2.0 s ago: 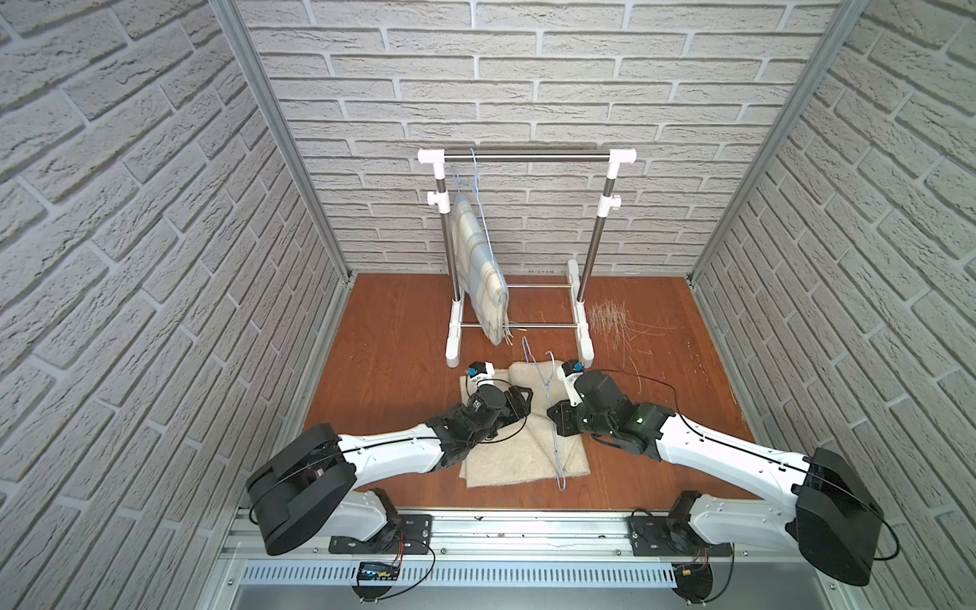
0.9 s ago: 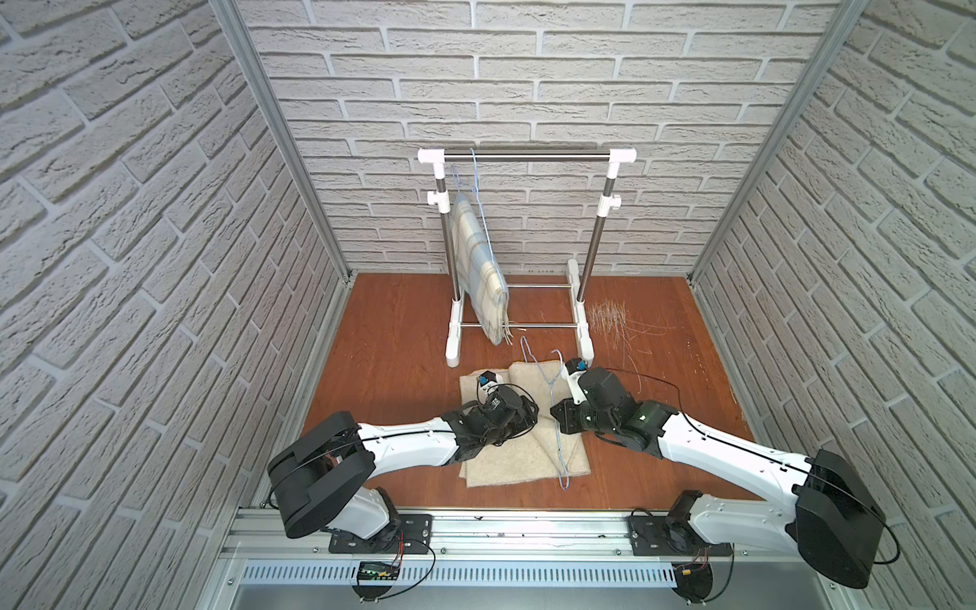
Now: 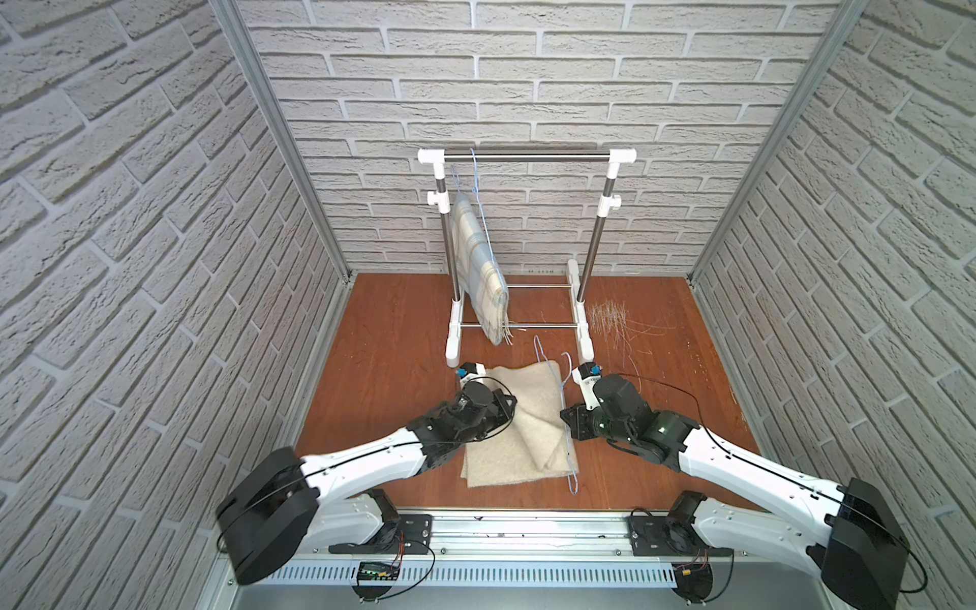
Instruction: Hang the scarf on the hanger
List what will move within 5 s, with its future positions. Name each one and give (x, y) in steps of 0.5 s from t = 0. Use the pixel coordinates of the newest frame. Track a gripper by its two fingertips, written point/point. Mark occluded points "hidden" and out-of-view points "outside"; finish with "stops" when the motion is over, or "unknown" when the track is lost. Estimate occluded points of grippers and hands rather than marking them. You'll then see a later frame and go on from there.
beige scarf: (518, 425) (499, 425) (500, 419) (506, 413) (506, 413) (506, 413) (506, 412) (509, 406) (528, 396) (555, 396) (554, 397)
light blue wire hanger: (560, 412) (544, 413) (547, 413) (555, 418) (554, 415) (554, 415) (554, 413) (557, 404) (564, 388) (580, 379) (580, 375)
robot's left gripper: (513, 400)/(514, 400) (457, 436)/(458, 435) (455, 427)/(457, 426) (440, 412)/(461, 403) (485, 421)/(509, 418) (471, 460)/(498, 455) (477, 458)/(492, 455) (479, 455)/(480, 455) (488, 429)/(502, 427) (490, 408)/(510, 406) (491, 395)/(511, 394)
robot's right gripper: (561, 415)/(563, 415) (553, 425)/(554, 425) (557, 423)/(559, 422) (563, 430)/(565, 429) (560, 424)/(562, 423) (559, 424)/(561, 423) (560, 423)/(562, 422) (564, 410)/(566, 409) (567, 387)/(569, 386) (579, 371)/(581, 370) (576, 365)/(579, 364)

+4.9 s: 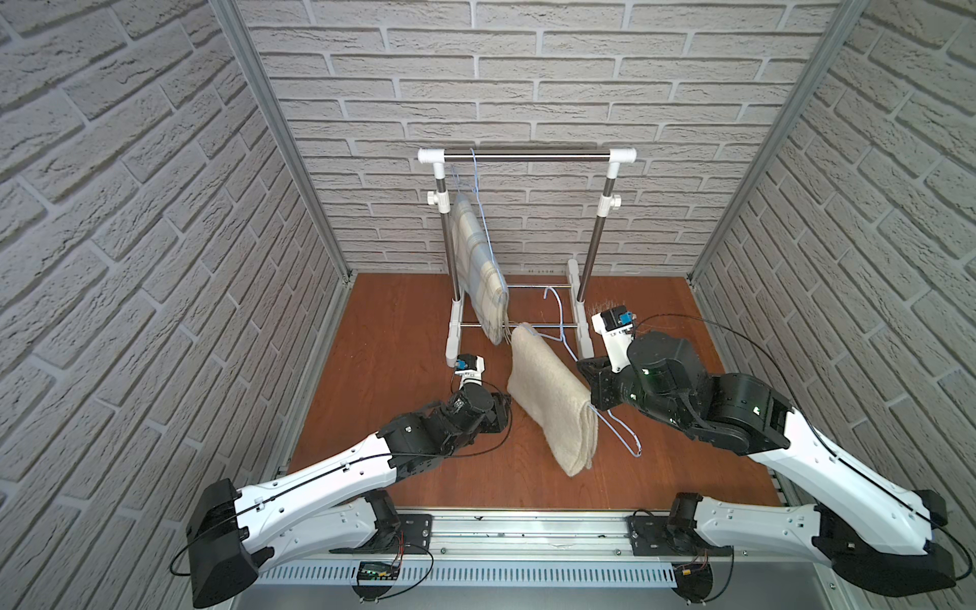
beige scarf: (554, 396) (555, 398) (557, 400) (560, 406) (563, 408) (548, 393) (530, 361) (529, 358) (533, 345) (543, 337) (556, 286)
light blue wire hanger: (580, 375) (580, 377) (581, 378) (582, 378) (582, 378) (569, 370) (553, 358) (553, 350) (550, 336) (564, 314) (565, 266)
robot's left gripper: (490, 399)/(509, 397) (515, 362)/(539, 364) (516, 346)/(545, 352) (534, 332)/(560, 342) (544, 335)/(553, 339) (540, 333)/(547, 337) (544, 322)/(548, 325) (533, 312)/(551, 320) (496, 293)/(539, 308) (462, 285)/(508, 294) (445, 294)/(491, 300)
robot's right gripper: (577, 365)/(579, 364) (575, 367)/(577, 366) (576, 367)/(579, 366) (576, 368)/(578, 367) (573, 364)/(575, 363) (564, 366)/(566, 365) (541, 376)/(547, 374) (554, 371)/(556, 371) (552, 356)/(554, 355) (571, 330)/(573, 330) (571, 266)/(573, 266)

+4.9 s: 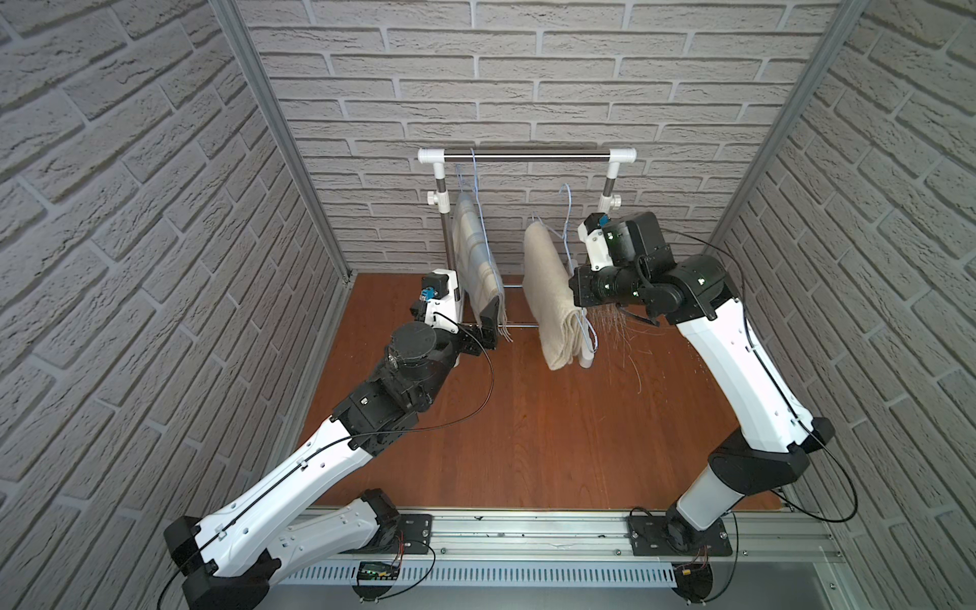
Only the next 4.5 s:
beige scarf: (557, 296) (556, 259) (554, 250) (557, 268) (569, 278) stops
light blue wire hanger: (566, 276) (564, 237) (568, 222) (573, 235) (576, 243) stops
robot's left gripper: (449, 291)/(495, 298) (433, 299)/(480, 304) (431, 295)/(479, 298) (437, 296)/(484, 298) (441, 298)/(488, 299) (420, 308)/(467, 307) (350, 370)/(393, 358) (362, 373)/(398, 364) (368, 362)/(403, 354) (368, 361)/(403, 353)
robot's right gripper: (571, 284)/(573, 284) (567, 242)/(569, 242) (572, 225)/(574, 225) (569, 237)/(570, 237) (572, 239)/(581, 240) (579, 256)/(614, 258) (620, 354)/(661, 355) (664, 365)/(703, 380) (643, 356)/(678, 366) (623, 356)/(657, 358)

